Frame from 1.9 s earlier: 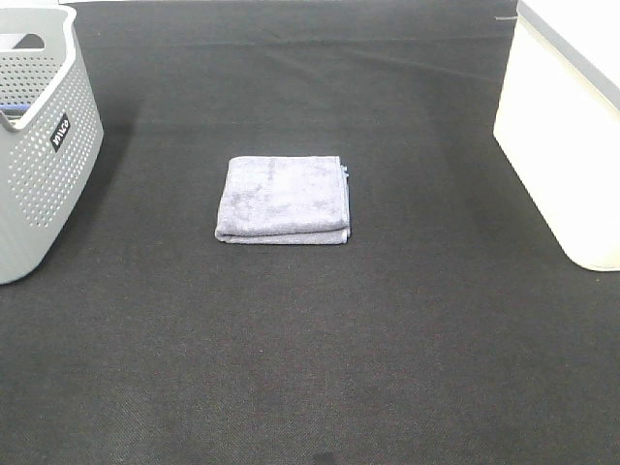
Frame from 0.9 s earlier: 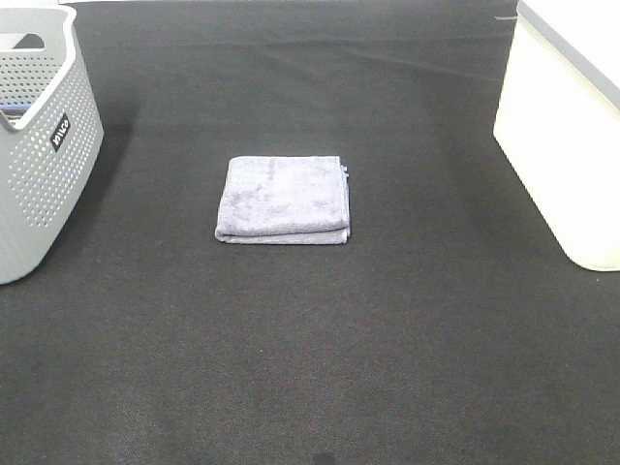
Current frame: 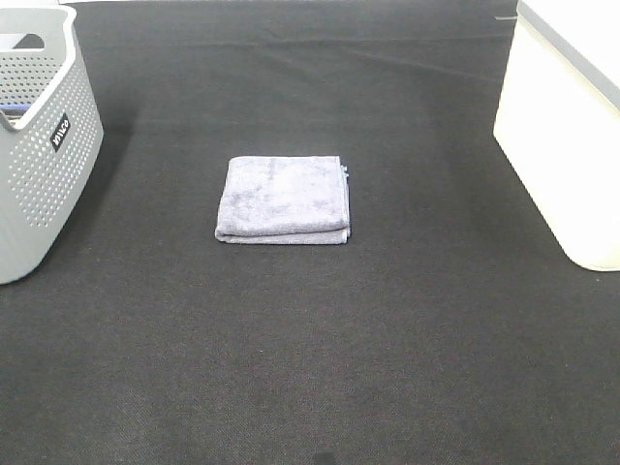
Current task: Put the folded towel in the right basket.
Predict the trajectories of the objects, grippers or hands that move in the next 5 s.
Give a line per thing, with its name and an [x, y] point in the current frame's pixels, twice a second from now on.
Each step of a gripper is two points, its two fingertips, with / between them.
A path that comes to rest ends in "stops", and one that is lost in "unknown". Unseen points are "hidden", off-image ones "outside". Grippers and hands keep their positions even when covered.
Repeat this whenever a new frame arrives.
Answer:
black robot gripper: outside outside outside outside outside outside outside [514, 48]/[584, 55] [423, 78]/[486, 80] [363, 125]/[416, 137] [337, 167]/[383, 184]

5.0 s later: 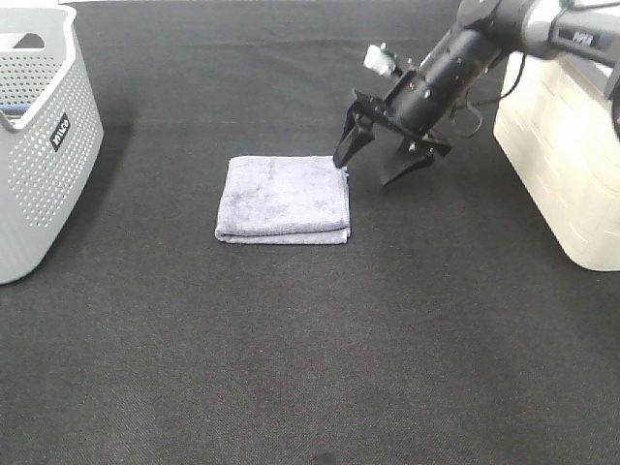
folded lavender towel: [284, 200] [284, 200] [293, 186] [328, 136] [380, 51] hidden hidden hidden hidden hidden hidden
black robot gripper: [337, 167]/[383, 184] [327, 185]/[367, 198] [317, 180]/[345, 179] [333, 112]/[347, 110] outside outside outside outside outside outside outside

